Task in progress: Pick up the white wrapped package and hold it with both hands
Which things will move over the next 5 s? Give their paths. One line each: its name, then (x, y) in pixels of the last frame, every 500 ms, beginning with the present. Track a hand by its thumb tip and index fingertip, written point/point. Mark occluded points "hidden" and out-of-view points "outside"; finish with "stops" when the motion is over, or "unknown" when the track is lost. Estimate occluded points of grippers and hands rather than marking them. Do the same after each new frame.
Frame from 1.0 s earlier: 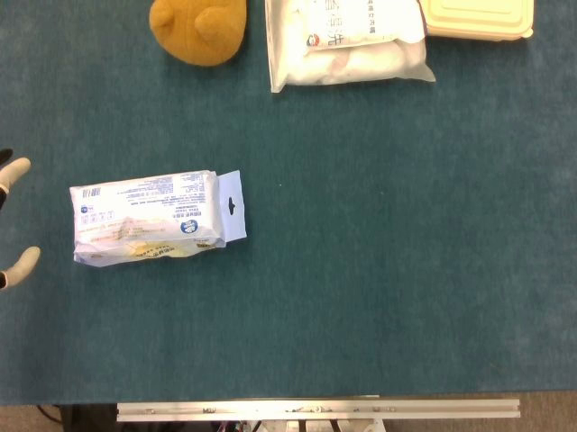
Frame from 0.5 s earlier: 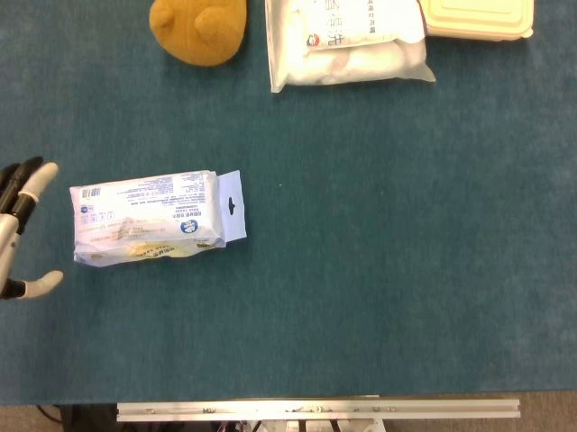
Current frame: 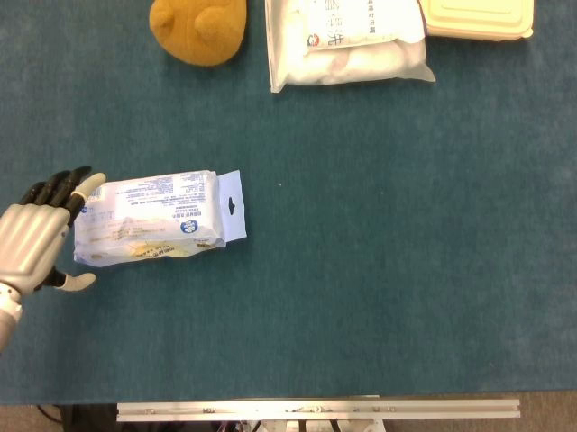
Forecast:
white wrapped package: (153, 217) (153, 217) (165, 217) (192, 211) (235, 207) (270, 205) (288, 203) (299, 203) (299, 206) (298, 206) (302, 200)
left robot hand: (93, 276)/(103, 176) (110, 267)/(118, 175) (130, 261)/(130, 187) (159, 252)/(154, 182) (196, 248)/(194, 174) (224, 247)/(228, 168) (240, 245)/(244, 165) (252, 242)/(258, 163) (253, 243)/(260, 163) (245, 243)/(253, 155) (222, 240)/(233, 133)
right robot hand: outside outside outside outside (500, 228)/(484, 119) (445, 227)/(420, 118) (402, 229)/(367, 121) (362, 239)/(325, 131) (349, 237)/(310, 137) (341, 232)/(303, 146) (348, 227)/(315, 150)

